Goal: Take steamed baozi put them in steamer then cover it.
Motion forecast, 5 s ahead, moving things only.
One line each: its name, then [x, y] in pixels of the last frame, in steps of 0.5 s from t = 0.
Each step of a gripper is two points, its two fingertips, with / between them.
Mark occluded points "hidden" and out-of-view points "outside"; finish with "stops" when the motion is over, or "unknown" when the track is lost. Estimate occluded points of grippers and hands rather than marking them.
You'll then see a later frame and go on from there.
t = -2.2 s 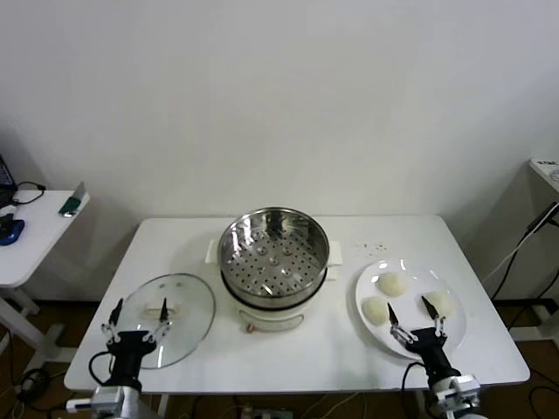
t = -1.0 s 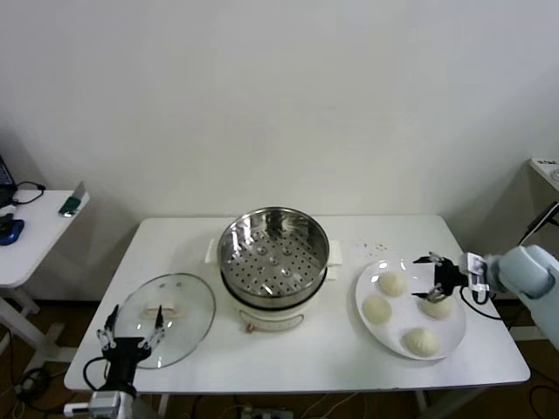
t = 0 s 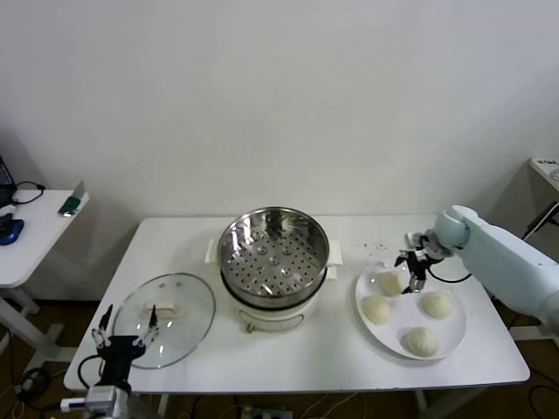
white steamed baozi: [392, 284] [391, 283] [385, 262] [379, 242] [347, 234] [310, 230] [279, 227] [278, 233] [276, 238] stops
robot's left gripper: [113, 303]/[155, 303] [112, 304]/[154, 305] [111, 307]/[153, 307] [110, 311]/[152, 312] [113, 314]/[155, 315] [112, 317]/[154, 317] [110, 319]/[152, 320] [110, 322]/[151, 322] [111, 319]/[153, 319] [108, 312]/[151, 312] [106, 317]/[148, 317]
robot's right gripper: [398, 270]/[405, 297] [394, 273]/[401, 298] [394, 273]/[401, 295] [379, 239]/[390, 260] [331, 185]/[352, 203] [281, 204]/[307, 211] [269, 230]/[295, 231] [265, 238]/[295, 237] [271, 225]/[302, 226] [329, 201]/[353, 224] [387, 252]/[400, 282]

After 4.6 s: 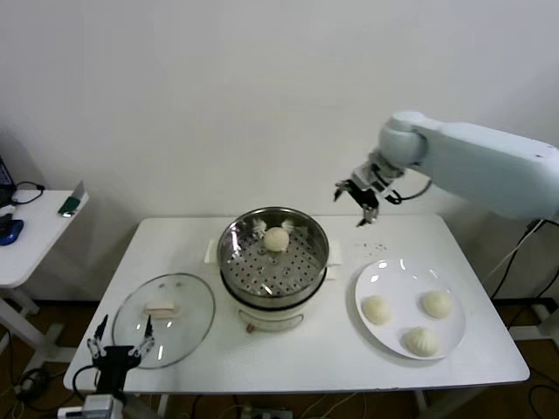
white steamed baozi: [376, 310] [376, 310] [376, 310] [376, 310] [376, 309] [373, 270] [347, 230] [289, 215] [258, 243] [250, 262] [250, 264]
robot's left gripper: [108, 313]/[151, 313] [105, 318]/[148, 318] [105, 323]/[148, 323] [105, 326]/[148, 325] [105, 326]/[148, 326] [107, 326]/[150, 326] [114, 323]/[156, 323] [113, 317]/[156, 318] [110, 318]/[153, 318] stops
robot's right gripper: [345, 206]/[365, 233] [390, 263]/[403, 293] [388, 292]/[398, 322] [378, 296]/[387, 326] [378, 302]/[385, 325] [382, 280]/[388, 303] [354, 212]/[358, 235] [284, 204]/[288, 227] [258, 238]/[263, 261] [253, 252]/[259, 277] [263, 241]/[270, 269]

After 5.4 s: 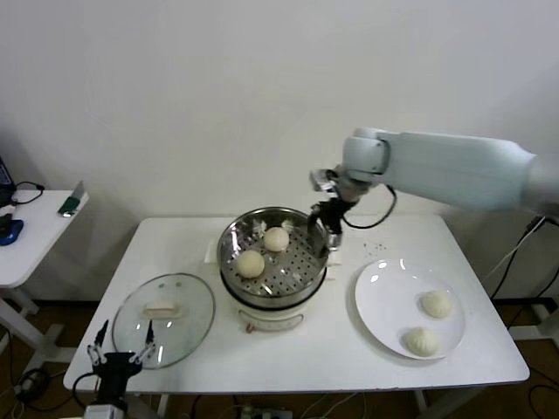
white steamed baozi: [422, 341] [422, 341] [422, 341] [422, 341] [420, 341] [415, 325] [383, 289] [337, 248] [312, 245] [299, 262] [285, 278]
robot's left gripper: [109, 318]/[152, 318] [109, 322]/[151, 322] [109, 326]/[152, 326] [107, 329]/[150, 329] [109, 328]/[151, 328] [109, 327]/[151, 327] [108, 327]/[150, 327] [107, 326]/[150, 327] [101, 330]/[144, 331] stops
robot's right gripper: [317, 231]/[327, 261] [387, 276]/[402, 307] [417, 312]/[434, 345] [420, 324]/[438, 356] [418, 330]/[433, 357] [414, 322]/[428, 347] [390, 261]/[410, 281] [330, 228]/[358, 238] [281, 255]/[310, 255] [271, 283]/[300, 280] [267, 283]/[301, 279]

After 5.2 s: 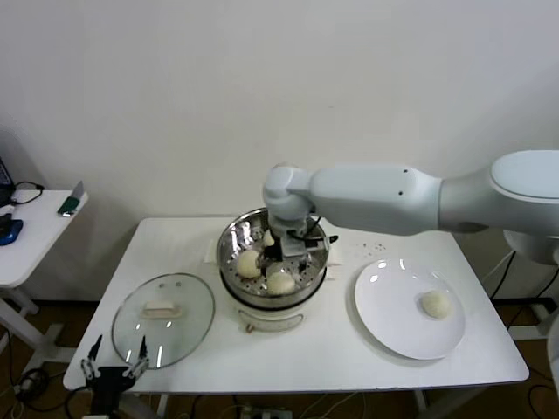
white steamed baozi: [437, 304] [437, 304] [437, 304] [437, 304] [437, 304] [425, 283] [414, 261] [378, 229] [323, 221] [298, 236] [299, 243]
robot's left gripper: [103, 333]/[146, 333] [110, 326]/[152, 328] [112, 326]/[154, 329] [109, 328]/[151, 331] [106, 325]/[148, 327] [106, 326]/[148, 328] [108, 325]/[150, 327] [117, 324]/[159, 327] [125, 329]/[167, 332] [120, 329]/[162, 332] [120, 327]/[162, 330]
robot's right gripper: [269, 276]/[304, 273] [309, 231]/[339, 249] [398, 244]/[416, 274] [434, 282]/[447, 312] [438, 291]/[450, 320] [436, 295]/[445, 320] [429, 281]/[438, 305] [383, 217]/[388, 240] [315, 208]/[319, 231] [304, 236]/[309, 259] [303, 246]/[309, 268]

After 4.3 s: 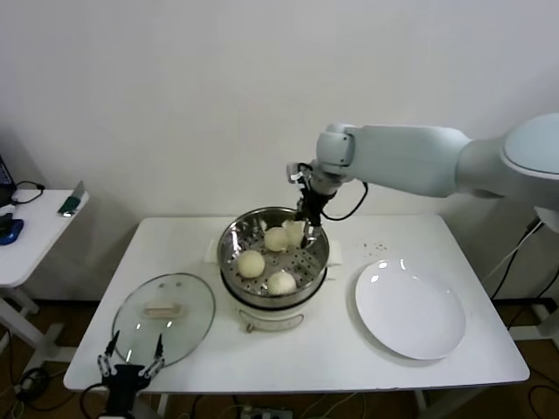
white steamed baozi: [297, 233] [299, 240] [300, 248] [302, 255] stops
robot's left gripper: [121, 329]/[162, 332] [121, 328]/[162, 330] [121, 326]/[162, 329] [120, 324]/[161, 326] [117, 320]/[158, 323] [112, 309]/[155, 313] [107, 292]/[149, 301] [126, 285]/[149, 307] [154, 293]/[163, 317] [162, 288]/[168, 310] [163, 275]/[168, 297]
robot's right gripper: [302, 226]/[307, 248] [304, 245]/[309, 268] [304, 244]/[311, 269] [303, 232]/[309, 259] [306, 197]/[308, 227] [323, 192]/[311, 223] [355, 205]/[332, 229] [389, 231]/[360, 245] [410, 252]/[380, 262] [416, 259]/[385, 268] [412, 260]/[382, 270]

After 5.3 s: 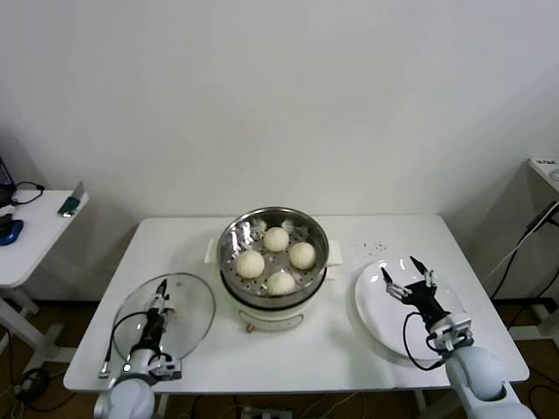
glass lid with white handle: [163, 319] [159, 314] [131, 307] [127, 282] [175, 266] [208, 261] [240, 255] [273, 250] stops
robot's left gripper: [166, 278]/[170, 294] [167, 282]/[168, 286] [142, 273]/[143, 275] [134, 245]/[135, 248] [178, 228]/[179, 231] [231, 211]/[232, 213] [267, 211]/[268, 214] [280, 213]/[280, 215] [279, 215]/[280, 218] stops
robot's right gripper: [408, 261]/[378, 271] [408, 260]/[378, 270] [408, 257]/[378, 267] [404, 253]/[375, 264] [400, 248]/[372, 259] [400, 248]/[372, 259] [404, 249]/[376, 260] stops

